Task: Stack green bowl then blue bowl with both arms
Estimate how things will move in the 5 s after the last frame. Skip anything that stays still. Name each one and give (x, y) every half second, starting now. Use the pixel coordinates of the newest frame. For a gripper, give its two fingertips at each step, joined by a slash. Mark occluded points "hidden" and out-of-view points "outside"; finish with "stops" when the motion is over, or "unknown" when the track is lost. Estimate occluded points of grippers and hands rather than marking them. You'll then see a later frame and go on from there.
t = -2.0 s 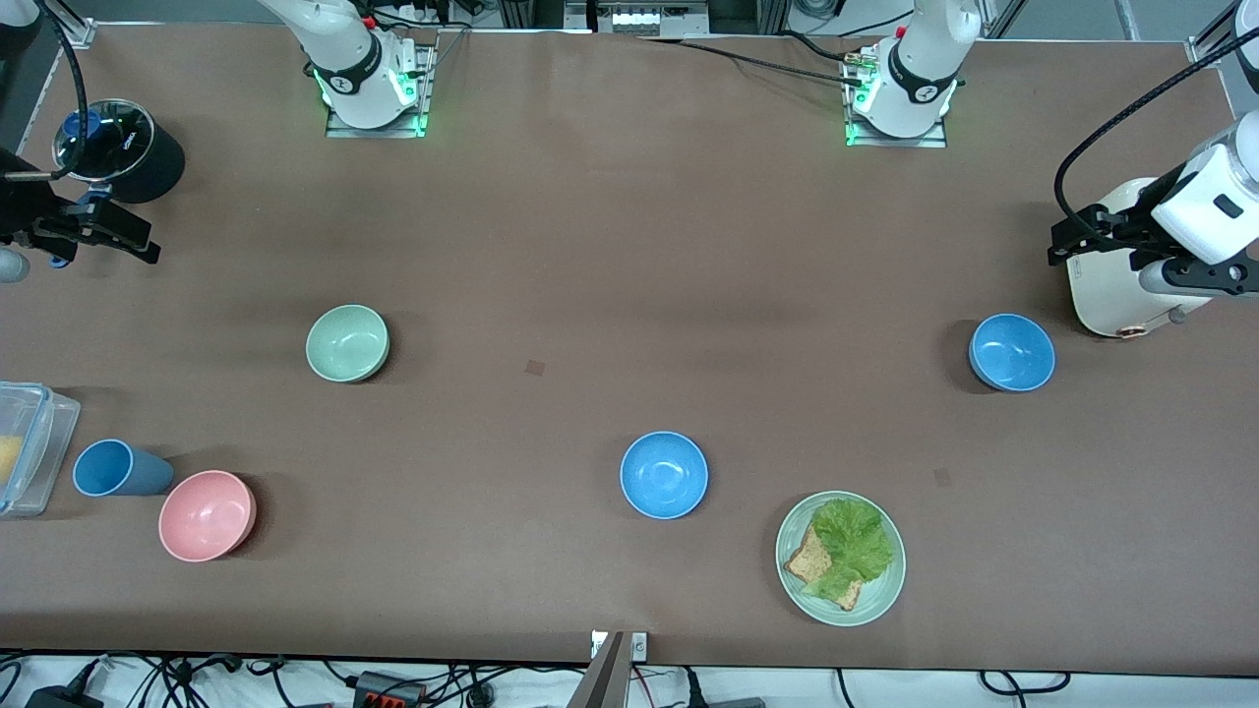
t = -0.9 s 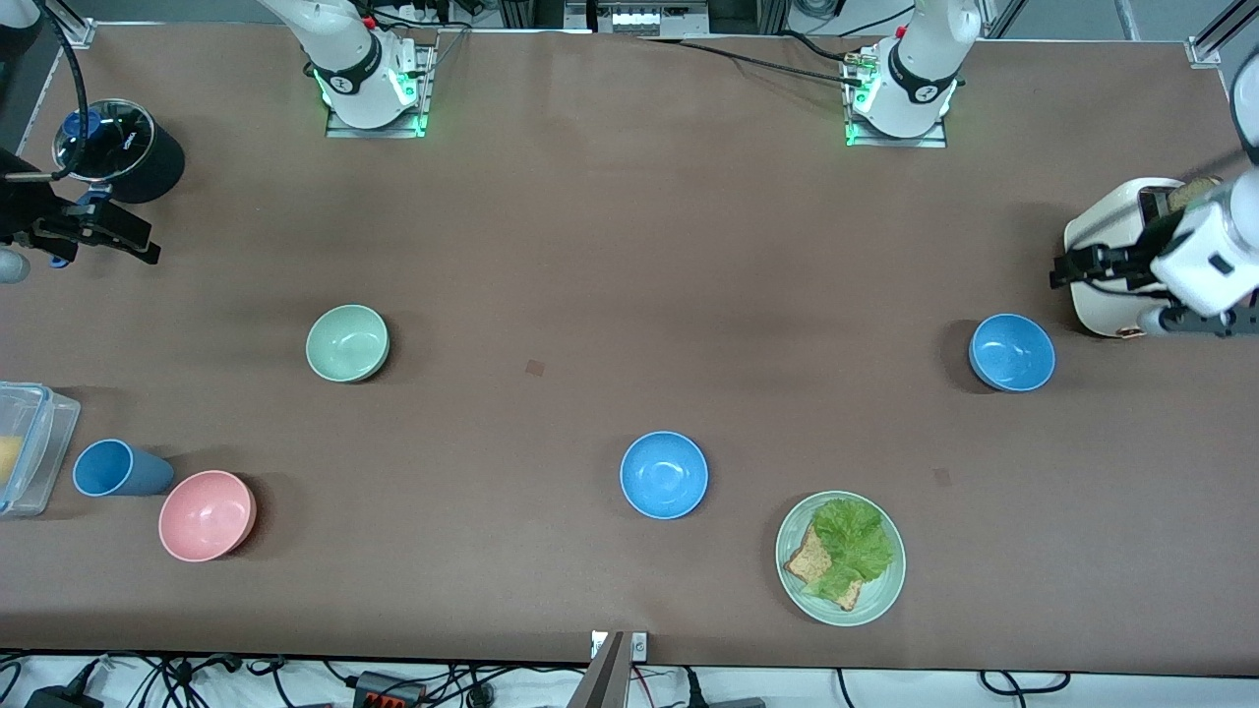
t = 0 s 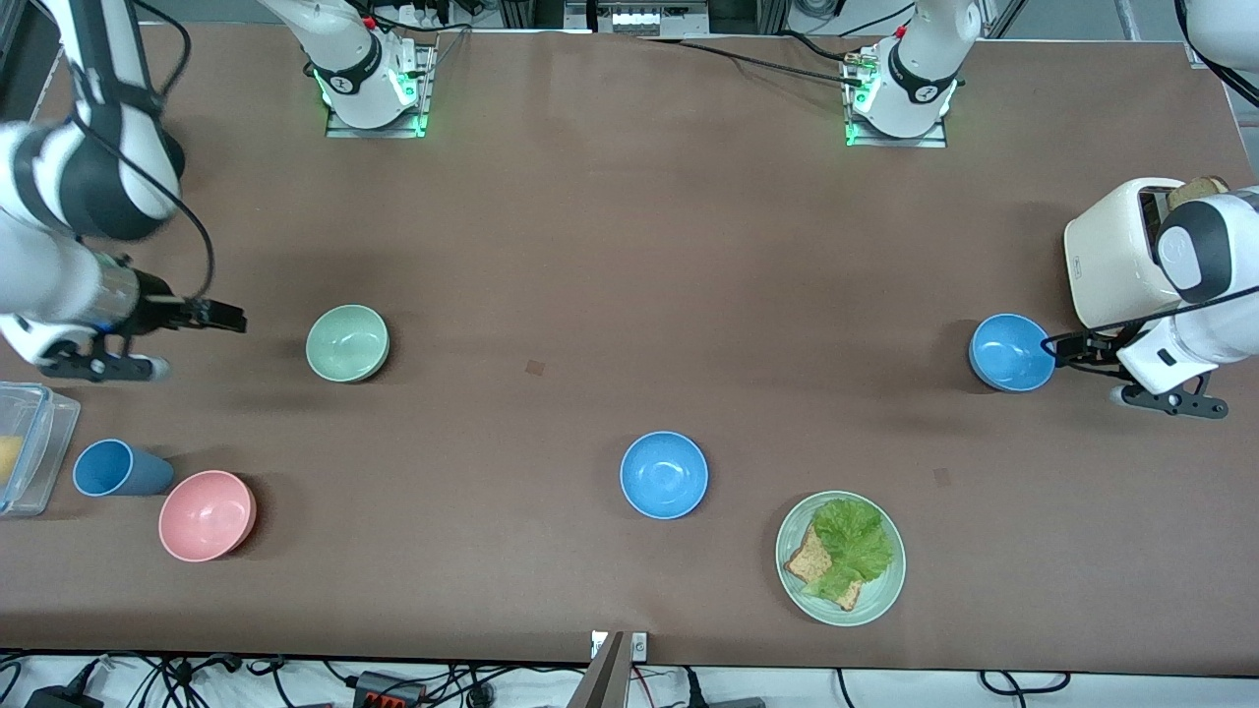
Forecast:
green bowl: (348, 342) (348, 342) (348, 342) (350, 342) (369, 344) (450, 347) (517, 331) (585, 315) (610, 309) stops
blue bowl: (1011, 352) (1011, 352) (1011, 352) (1011, 352) (1011, 352) (1011, 352) (1005, 346) (999, 340) (962, 329) (893, 315) (760, 309)
robot's left gripper: (1060, 363)/(1119, 372) (1049, 350)/(1104, 361) (1042, 346)/(1095, 357) (1030, 347)/(1082, 358) (1025, 348)/(1076, 358) (1027, 351)/(1068, 360) (1033, 358)/(1045, 360) (1021, 347)/(1023, 347) (1012, 339)/(1015, 340) (927, 315)/(929, 315) (785, 299)/(788, 298)
robot's right gripper: (177, 322)/(238, 324) (229, 341)/(284, 343) (273, 340)/(325, 339) (288, 346)/(334, 345) (328, 350)/(335, 350) (413, 355)/(416, 355) (543, 306)/(545, 305) (564, 306)/(566, 306) (558, 319)/(583, 316) (409, 336)/(473, 341) (300, 351)/(364, 368)

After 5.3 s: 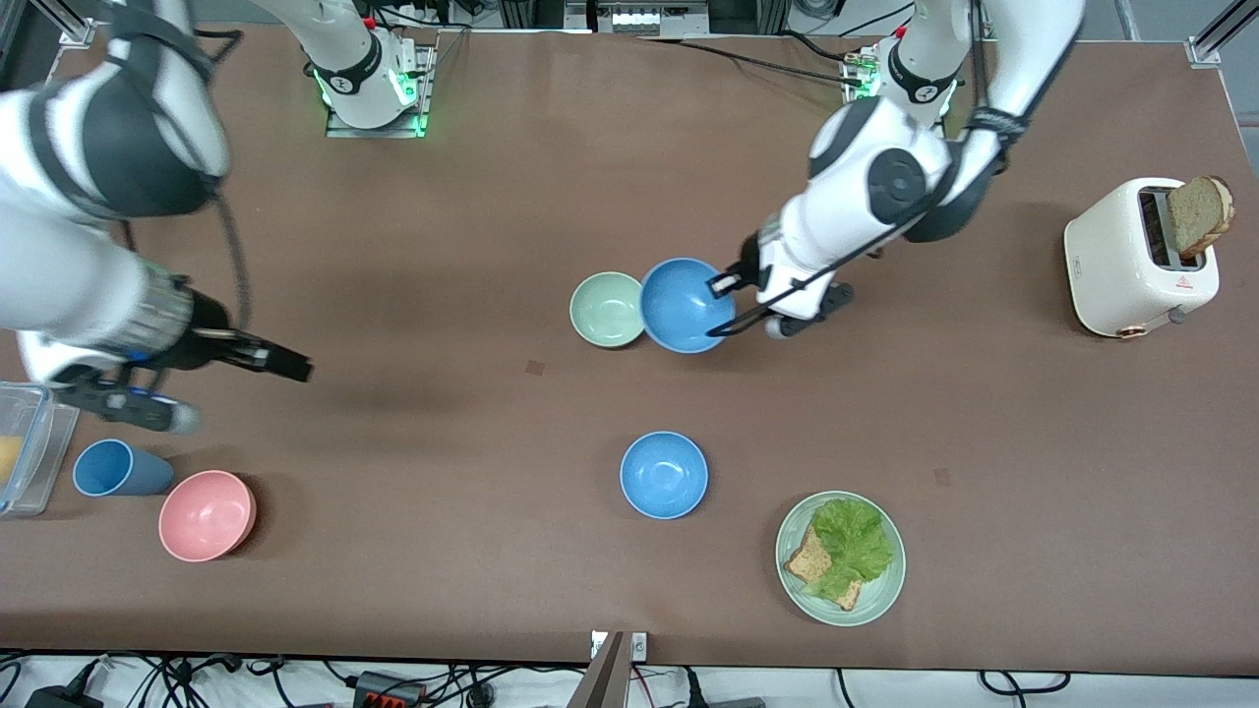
blue bowl: (687, 305) (662, 309) (638, 313) (618, 309) stops
robot's left gripper: (715, 290)/(718, 289) (659, 280)/(661, 278) (664, 296)/(666, 295) (644, 292)/(646, 291) (639, 291)/(643, 288) (652, 320)/(664, 309) (703, 337)/(722, 323) (793, 352)/(845, 334) (875, 358)/(936, 351) (985, 349)/(1048, 351) (1062, 311)/(1137, 307)
robot's right gripper: (241, 354)/(304, 372) (117, 343)/(191, 355) (31, 312)/(112, 320) (58, 294)/(136, 299) (67, 284)/(144, 290) (82, 274)/(157, 279) (88, 271)/(163, 276) (90, 271)/(165, 275) (85, 278)/(161, 282) stops

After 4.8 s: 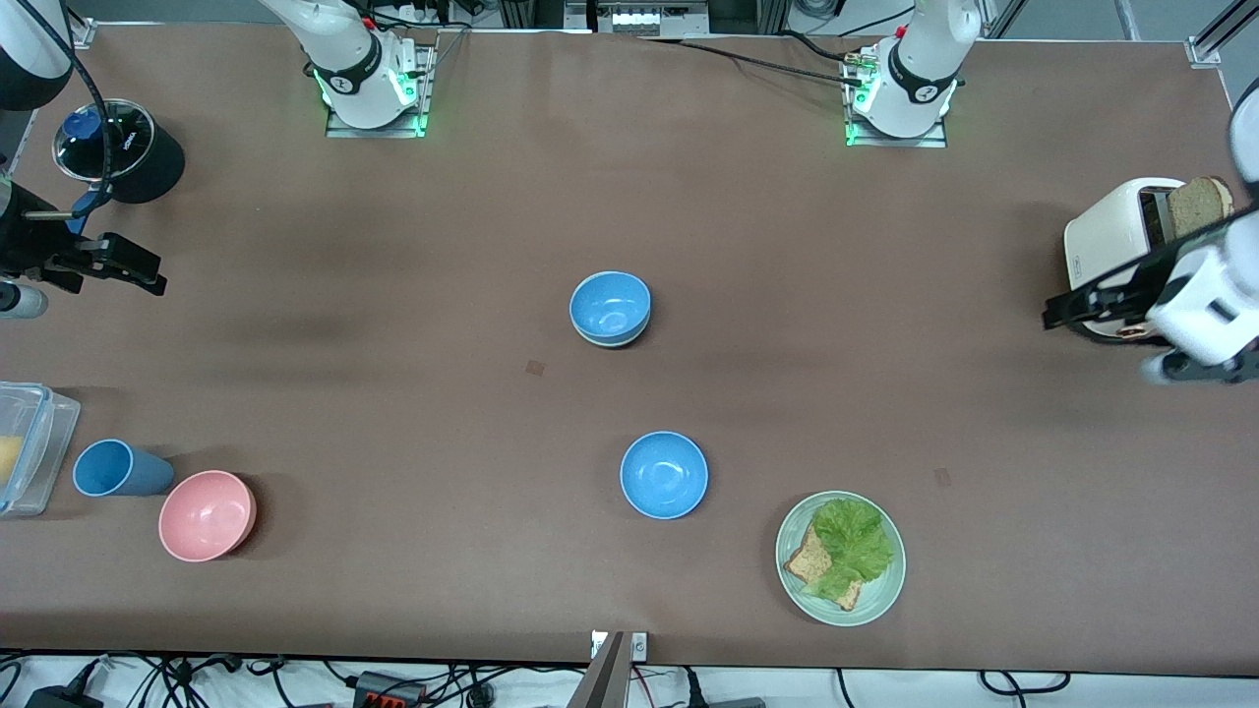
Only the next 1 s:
robot's left gripper: (1048, 321)/(1121, 318) (1063, 293)/(1140, 291) (1068, 289)/(1146, 286)

